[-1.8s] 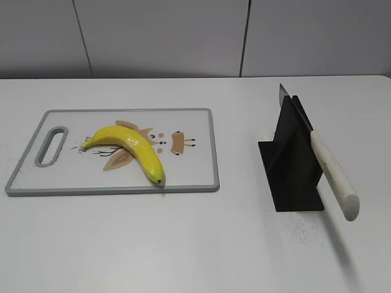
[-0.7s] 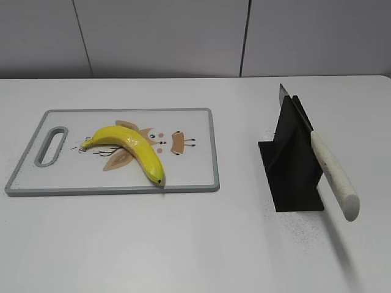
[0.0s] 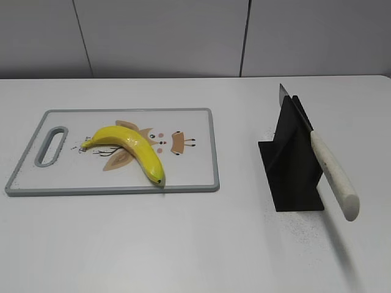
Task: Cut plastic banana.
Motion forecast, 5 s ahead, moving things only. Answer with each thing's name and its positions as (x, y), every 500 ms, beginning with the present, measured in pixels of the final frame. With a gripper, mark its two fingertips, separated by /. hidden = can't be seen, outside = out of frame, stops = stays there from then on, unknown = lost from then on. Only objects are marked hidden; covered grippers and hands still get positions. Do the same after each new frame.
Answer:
knife with white handle: (318, 145) (318, 145) (318, 145) (318, 145) (318, 142) (323, 132) (335, 110) (341, 64) (311, 36) (243, 46) (191, 71)
robot's right gripper: outside outside (357, 160)/outside (318, 193)/(355, 187) (327, 196)/(341, 195) (331, 165)/(346, 166) (350, 133)/(365, 133) (364, 83)/(379, 82) (350, 42)/(362, 35) (291, 45)/(294, 37) (250, 66)/(249, 58)

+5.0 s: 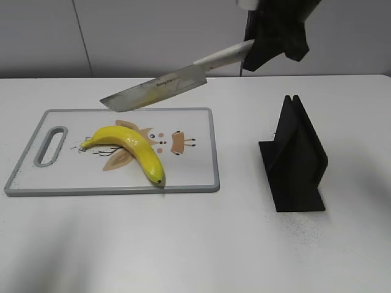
knife with white handle: (188, 73) (161, 82) (146, 90) (146, 96) (149, 105) (153, 115) (155, 118) (154, 103) (153, 80) (157, 77) (161, 63)
robot's left gripper: outside (59, 70)/(67, 104) (76, 95)/(77, 126) (83, 111)/(83, 111) (89, 125)/(89, 125) (94, 128)/(94, 128) (107, 153)/(107, 153) (103, 133)/(103, 133) (96, 103)/(99, 114) (78, 32)/(97, 74) outside/(44, 18)
robot's right gripper: (248, 67)/(246, 59) (216, 64)/(214, 56) (201, 79)/(198, 71) (202, 79)/(199, 71) (202, 98)/(199, 91) (208, 106)/(205, 99) (209, 125)/(206, 119) (208, 101)/(205, 94) (205, 79)/(202, 71) (206, 79)/(204, 72) (206, 77)/(206, 71)

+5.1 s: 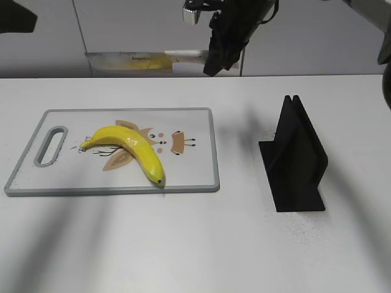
knife with white handle: (162, 61) (194, 4) (225, 20) (265, 50) (300, 81) (323, 98) (336, 97) (337, 98) (328, 126) (319, 131) (317, 140)
robot's left gripper: outside/(30, 24) outside outside outside stops
robot's right gripper: (207, 74)/(208, 68) (223, 21)/(229, 17) (249, 38)/(257, 36) (289, 74)/(299, 72) (323, 113)/(334, 112) (348, 136)/(360, 136) (352, 135)/(365, 137) (342, 135)/(357, 136) (329, 159)/(343, 159) (322, 170)/(335, 170) (320, 177)/(334, 177)

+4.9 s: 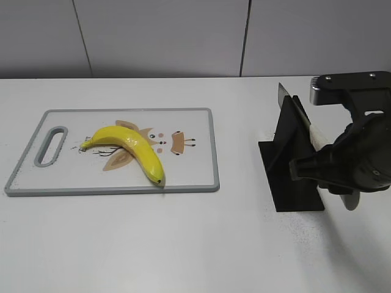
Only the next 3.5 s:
robot's right gripper: (320, 177)/(333, 176) (299, 159)/(352, 155) (377, 143)/outside outside stops

